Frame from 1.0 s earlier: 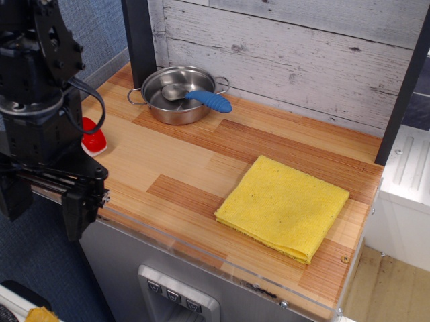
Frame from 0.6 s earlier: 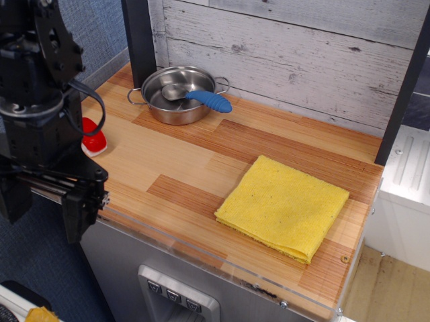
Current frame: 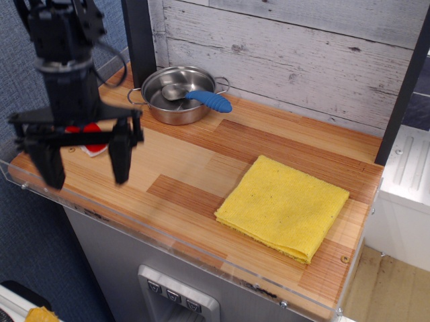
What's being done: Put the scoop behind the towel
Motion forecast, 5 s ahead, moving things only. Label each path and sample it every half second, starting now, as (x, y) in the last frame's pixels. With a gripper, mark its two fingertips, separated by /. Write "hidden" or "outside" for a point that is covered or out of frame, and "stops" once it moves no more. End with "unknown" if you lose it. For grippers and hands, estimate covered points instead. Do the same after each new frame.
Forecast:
metal scoop with blue handle: (198, 98) (198, 98) (198, 98) (198, 98) (198, 98) (198, 98) (197, 99) (195, 92) (191, 82) (209, 71) (243, 73)
black robot gripper: (56, 188)/(121, 183) (97, 143)/(149, 132) (138, 97)/(178, 81) (160, 96)/(195, 79) (171, 109)/(204, 92) (174, 111)/(208, 94) (181, 112)/(202, 99) (183, 105)/(197, 94) (179, 97)/(193, 85) (196, 87)/(212, 74) (228, 90)/(245, 76)

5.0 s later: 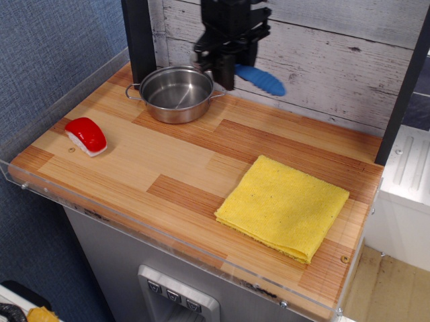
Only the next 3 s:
metal scoop with blue handle: (243, 73) (277, 104) (306, 136) (312, 137) (314, 144) stops
black robot gripper: (228, 90)/(245, 76) (265, 120)/(281, 106) (294, 152)/(308, 138) (301, 152)/(315, 138) (296, 160)/(321, 138) (270, 149)/(306, 129) (230, 122)/(275, 117)

